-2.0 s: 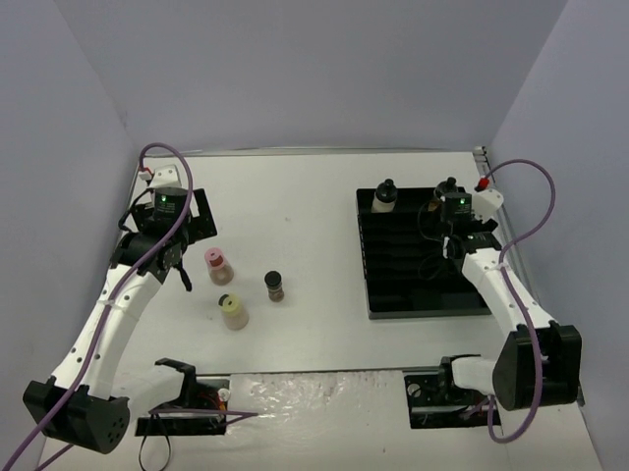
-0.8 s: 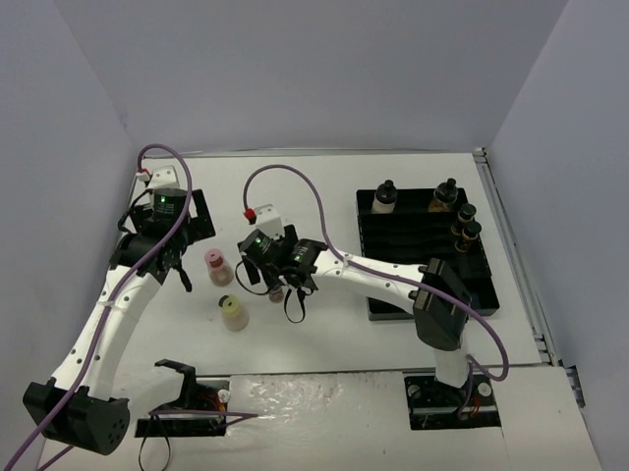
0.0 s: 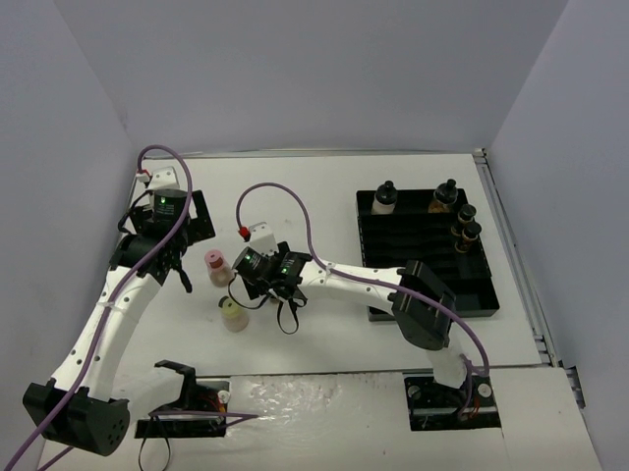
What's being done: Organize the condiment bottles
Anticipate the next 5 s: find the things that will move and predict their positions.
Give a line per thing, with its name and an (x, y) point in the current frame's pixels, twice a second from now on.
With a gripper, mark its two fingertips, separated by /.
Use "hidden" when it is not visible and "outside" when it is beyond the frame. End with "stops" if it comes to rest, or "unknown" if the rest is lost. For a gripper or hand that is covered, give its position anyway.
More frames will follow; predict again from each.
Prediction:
robot's right gripper: (256, 287)/(280, 280) (266, 291)/(281, 286) (268, 285)/(280, 281) (361, 216)/(373, 220) (471, 227)/(480, 237) (480, 242)/(489, 252) (476, 244)/(485, 253) (472, 250)/(480, 259) (468, 258)/(476, 267) stops

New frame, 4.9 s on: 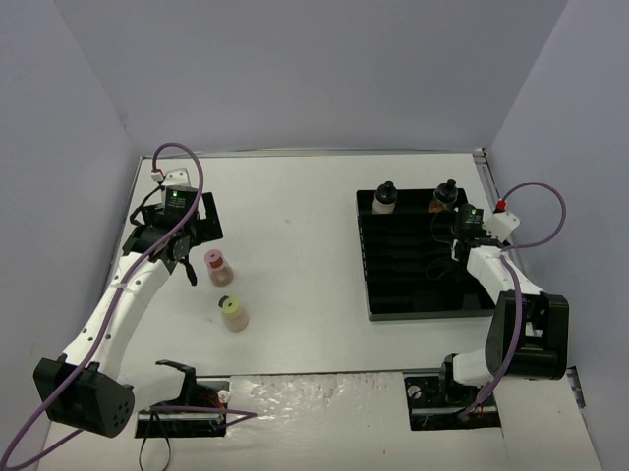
robot's left gripper: (175, 235)/(212, 227) (175, 235)/(212, 227) (175, 236)/(212, 227) (175, 236)/(212, 227) (169, 235)/(206, 226) (160, 238)/(196, 226) (141, 246)/(175, 228) (131, 248)/(164, 226) (132, 248)/(166, 226) (136, 248)/(169, 227) (144, 249)/(176, 229)
robot's right gripper: (467, 255)/(477, 266) (465, 256)/(478, 270) (467, 252)/(482, 268) (411, 244)/(432, 257) (271, 257)/(295, 252) (232, 287)/(258, 276) (213, 307)/(240, 292) (216, 319)/(239, 305) (224, 311)/(238, 303) (241, 301)/(256, 294) (364, 238)/(380, 243)

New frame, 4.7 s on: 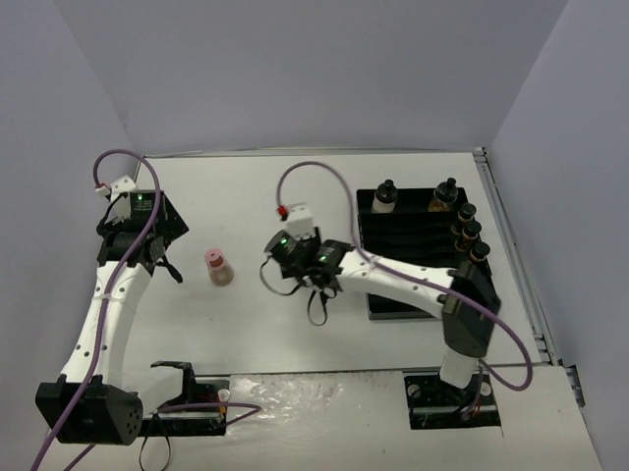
robot's left gripper: (139, 248)/(172, 227) (147, 249)/(180, 229) (153, 249)/(185, 230) (154, 250)/(186, 231) (155, 250)/(187, 231) (155, 249)/(187, 231) (155, 249)/(187, 231) (155, 249)/(187, 231) (155, 249)/(187, 231) (154, 249)/(186, 231) (161, 252)/(194, 235)
robot's right gripper: (291, 265)/(306, 263) (393, 242)/(408, 249) (438, 259)/(450, 271) (451, 276)/(462, 289) (452, 285)/(461, 299) (449, 287)/(457, 301) (448, 285)/(457, 302) (446, 280)/(460, 305) (446, 260)/(466, 291) (343, 217)/(379, 228) (277, 232)/(312, 229)

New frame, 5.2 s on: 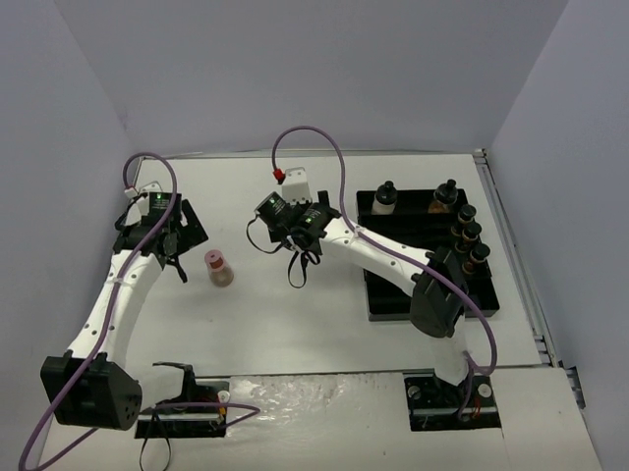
pink-capped bottle: (219, 268) (219, 268) (219, 268) (219, 268) (223, 261) (231, 250) hidden hidden (388, 292) stops
robot's left gripper: (165, 254)/(198, 237) (191, 263)/(223, 250) (199, 269)/(230, 255) (207, 275)/(231, 264) (219, 268)/(232, 263) (224, 255)/(239, 251) (279, 243)/(295, 245) (344, 261)/(358, 270) (384, 286)/(396, 298) (386, 297)/(396, 309) (386, 301)/(396, 312)
robot's right gripper: (282, 229)/(317, 226) (297, 224)/(333, 223) (305, 226)/(341, 226) (308, 229)/(344, 229) (311, 233)/(347, 233) (377, 200)/(411, 213) (474, 213)/(501, 240) (471, 220)/(499, 247) (470, 224)/(497, 251) stops

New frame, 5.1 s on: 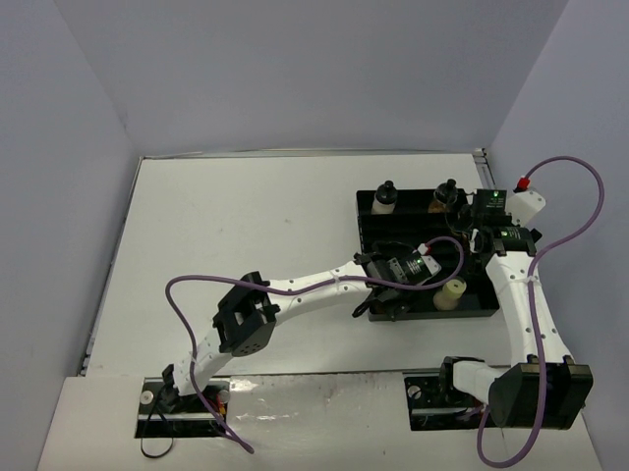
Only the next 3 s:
robot's left gripper: (385, 300)/(397, 313) (382, 295)/(401, 318) (381, 290)/(401, 313) (371, 270)/(395, 296) (293, 212)/(326, 228) (236, 205)/(272, 214) (214, 200)/(251, 205)
robot's right gripper: (469, 229)/(496, 256) (469, 229)/(496, 256) (468, 229)/(495, 256) (468, 228)/(495, 255) (467, 224)/(494, 251) (392, 189)/(426, 204) (337, 181)/(374, 187)

